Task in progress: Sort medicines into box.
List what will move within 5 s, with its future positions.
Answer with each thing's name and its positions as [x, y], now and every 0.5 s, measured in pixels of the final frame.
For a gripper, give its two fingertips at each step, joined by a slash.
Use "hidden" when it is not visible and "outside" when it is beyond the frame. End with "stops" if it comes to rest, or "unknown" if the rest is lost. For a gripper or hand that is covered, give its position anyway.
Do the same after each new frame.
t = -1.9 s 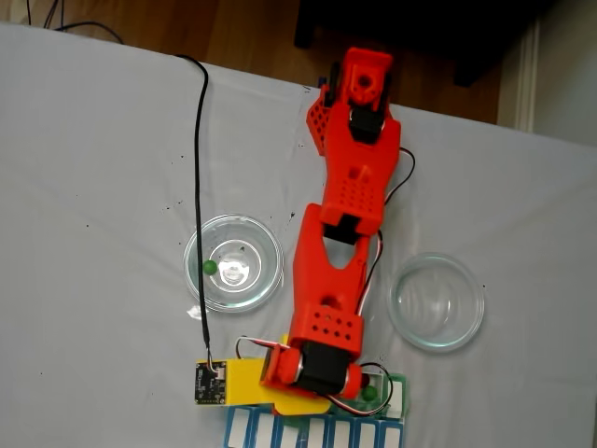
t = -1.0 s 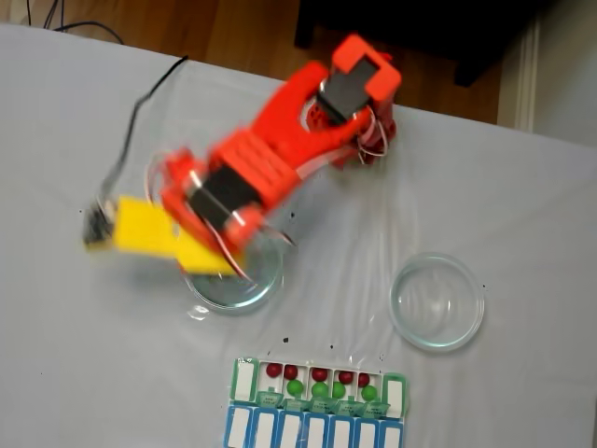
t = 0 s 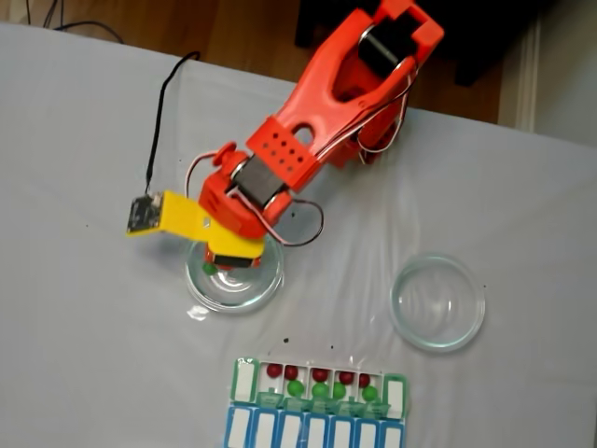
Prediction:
red robot gripper: [229, 245]/[227, 264] [223, 252]/[222, 272] [218, 255]/[220, 275] [214, 257]/[217, 277] [211, 259]/[214, 279] [211, 259]/[215, 278] [212, 259]/[216, 278] [214, 261]/[218, 281] [212, 262]/[215, 284] [208, 263]/[212, 287] [205, 262]/[210, 290]

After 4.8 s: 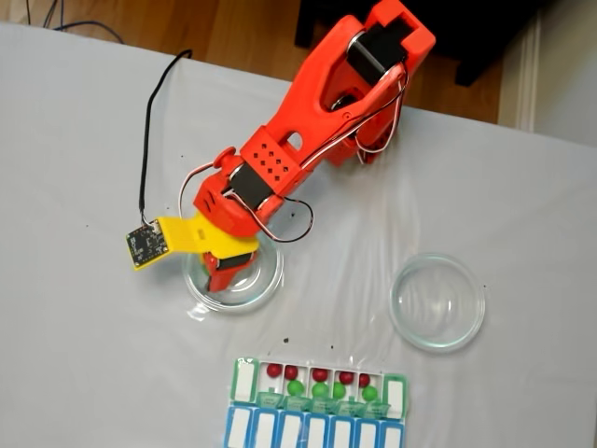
red robot gripper: [205, 262]/[210, 290] [205, 262]/[210, 289] [204, 261]/[210, 288] [205, 260]/[211, 284] [206, 260]/[212, 283] [209, 259]/[215, 279] [215, 253]/[219, 272] [225, 249]/[227, 268] [238, 271]/[239, 290] [250, 313]/[251, 332] [262, 355]/[263, 374]

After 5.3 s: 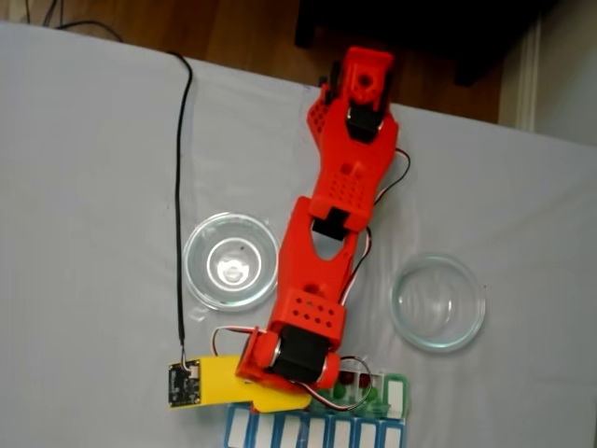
red robot gripper: [269, 381]/[270, 399] [269, 377]/[270, 396] [267, 376]/[268, 395] [265, 376]/[266, 398] [265, 376]/[266, 399] [269, 375]/[269, 397] [277, 373]/[274, 397] [367, 368]/[366, 391] [382, 389]/[383, 410] [381, 402]/[384, 420] [379, 401]/[382, 418]

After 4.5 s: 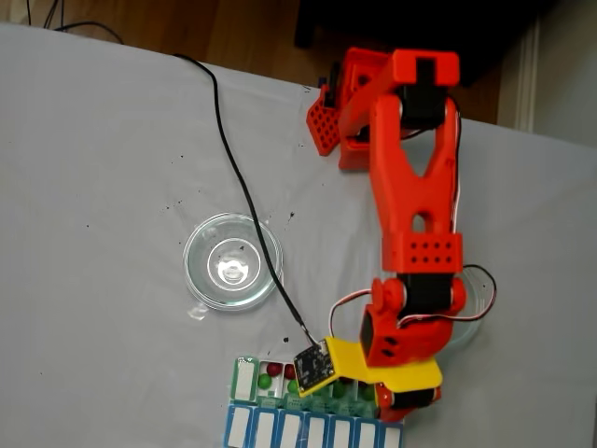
red robot gripper: [381, 402]/[384, 420] [379, 401]/[382, 418] [377, 400]/[380, 416] [375, 397]/[378, 413] [374, 391]/[376, 406] [374, 387]/[376, 401] [371, 404]/[373, 418] [362, 413]/[364, 427] [359, 406]/[360, 419] [355, 391]/[356, 404] [353, 385]/[354, 398]

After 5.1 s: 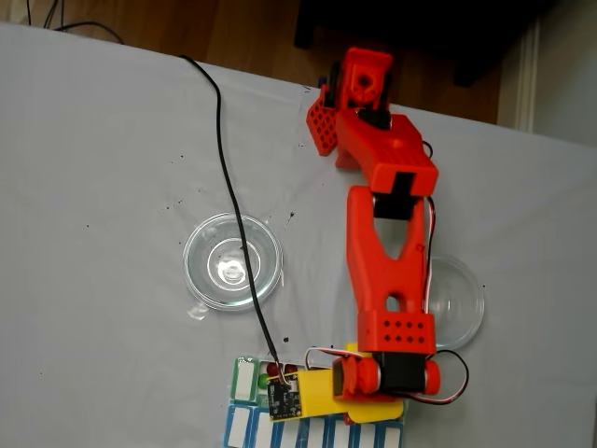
red robot gripper: [353, 384]/[354, 397] [353, 405]/[354, 418] [346, 416]/[346, 429] [333, 409]/[333, 423] [332, 399]/[332, 413] [332, 407]/[333, 420] [343, 399]/[345, 413] [340, 406]/[342, 419] [337, 412]/[339, 425] [330, 405]/[332, 419] [328, 400]/[330, 413]

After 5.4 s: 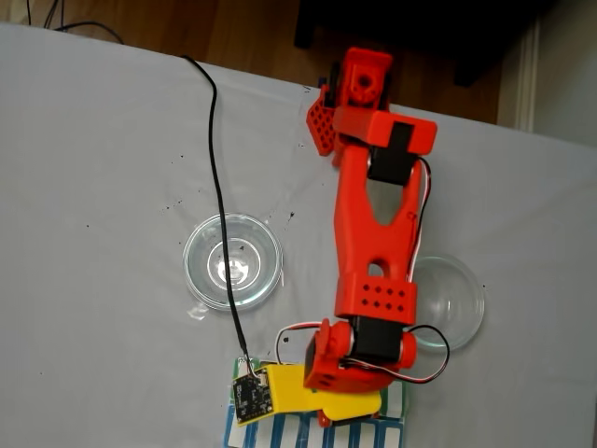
red robot gripper: [330, 401]/[332, 414] [330, 394]/[333, 406] [330, 386]/[333, 398] [331, 382]/[334, 394] [333, 393]/[336, 406] [335, 404]/[337, 417] [323, 409]/[323, 422] [313, 410]/[312, 424] [321, 415]/[320, 428] [329, 411]/[329, 424] [329, 400]/[330, 413]

